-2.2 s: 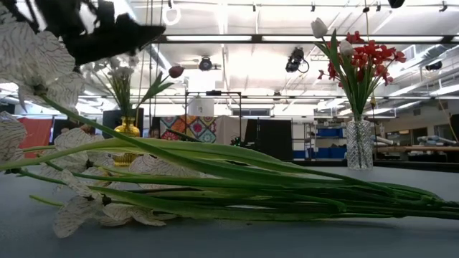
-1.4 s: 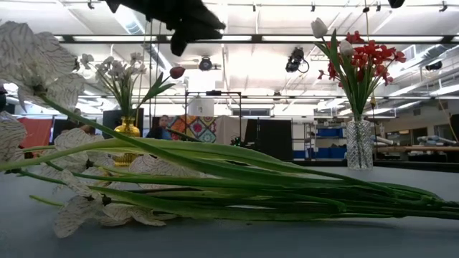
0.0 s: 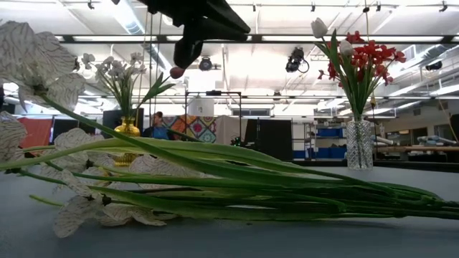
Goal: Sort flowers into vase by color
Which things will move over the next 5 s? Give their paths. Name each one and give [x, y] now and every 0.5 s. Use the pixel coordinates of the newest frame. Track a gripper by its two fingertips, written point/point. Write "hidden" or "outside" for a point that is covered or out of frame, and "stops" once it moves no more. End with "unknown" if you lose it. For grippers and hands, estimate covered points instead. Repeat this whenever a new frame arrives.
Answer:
red tulip: hidden hidden hidden hidden hidden hidden hidden [321, 73] [260, 38] [211, 34] [163, 31]
robot's left gripper: [248, 38]/[250, 32] [174, 109]/[177, 106] [128, 116]/[129, 114] [107, 126]/[106, 123] [95, 126]/[93, 122] [96, 125]/[95, 122] [137, 118]/[137, 112] [242, 45]/[248, 28] [261, 11]/outside [260, 8]/[261, 7] [194, 24]/[194, 24]
robot's right gripper: outside [334, 50]/[342, 58] outside outside outside outside outside [290, 53]/[290, 54] [270, 32]/[270, 32] [264, 29]/[264, 31] [296, 61]/[300, 69]

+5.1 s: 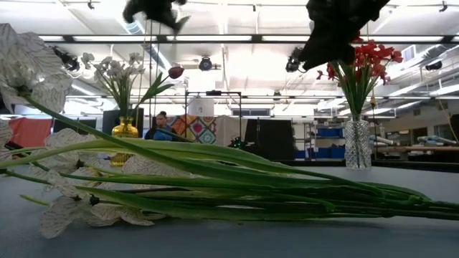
red tulip: [153, 30] [138, 42] [130, 47] [142, 47] [138, 54] [138, 60] [136, 71] [137, 79] stops
white flower bunch: [174, 163] [174, 163] [174, 163] [174, 163] [174, 163] [174, 163] [174, 163] [174, 163] [174, 163] [174, 163] [184, 168]
robot's left gripper: [180, 28]/[180, 28] [141, 30]/[141, 30] [133, 39]/[133, 39] [144, 36]/[145, 36] [139, 46]/[139, 46] [142, 44]/[143, 44] [143, 61]/[144, 61] [131, 70]/[137, 69] [97, 59]/[115, 59] [143, 22]/[153, 10] outside
robot's right gripper: [300, 61]/[304, 70] [300, 65]/[304, 72] [293, 64]/[298, 71] [289, 62]/[295, 69] [291, 64]/[296, 71] [291, 65]/[295, 72] [291, 65]/[295, 72] [293, 69]/[298, 75] [292, 65]/[296, 78] [298, 58]/[299, 82] [313, 99]/[310, 134]

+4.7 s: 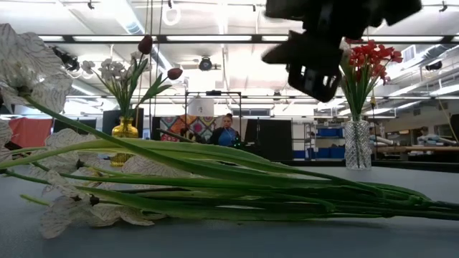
white flower bunch: [174, 163] [190, 171] [189, 158] [226, 75] hidden hidden hidden [181, 12] [159, 17] [136, 23] [127, 37]
robot's left gripper: outside outside outside outside outside outside outside [185, 5]/[185, 4] [134, 41]/[134, 40] [134, 12]/[134, 12] [128, 39]/[128, 39]
robot's right gripper: [278, 24]/[275, 64] [383, 195]/[356, 216] outside [245, 64]/[245, 65] outside outside outside outside outside/[259, 10] [262, 11]/[261, 21] [263, 18]/[263, 28]

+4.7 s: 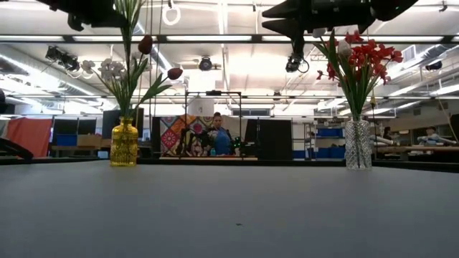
white flower bunch: [128, 25] [126, 44] [125, 63] [123, 79] [122, 78] stops
robot's left gripper: [131, 25]/[131, 25] [128, 47]/[128, 46] [130, 66]/[130, 66] [117, 80]/[125, 77] [88, 69]/[106, 63] [105, 16]/[117, 1] outside outside outside [159, 35]/[159, 35] [133, 44]/[133, 44]
robot's right gripper: [263, 14]/[262, 24] [263, 19]/[263, 29] [263, 21]/[263, 30] [264, 30]/[265, 40] [264, 28]/[265, 39] [280, 3]/[280, 15] [297, 1]/[297, 2] [292, 12]/[292, 12] [297, 30]/[297, 31] [317, 25]/[317, 25] [331, 46]/[331, 46]

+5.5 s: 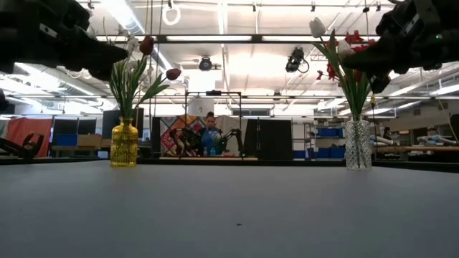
robot's left gripper: [128, 53]/[128, 53] [112, 56]/[112, 56] [107, 63]/[107, 63] [107, 67]/[107, 67] [116, 69]/[116, 69] stops
robot's right gripper: [341, 63]/[341, 63] [356, 59]/[356, 59] [356, 67]/[356, 67] [361, 73]/[361, 73] [364, 76]/[363, 76] [364, 70]/[362, 73] stops

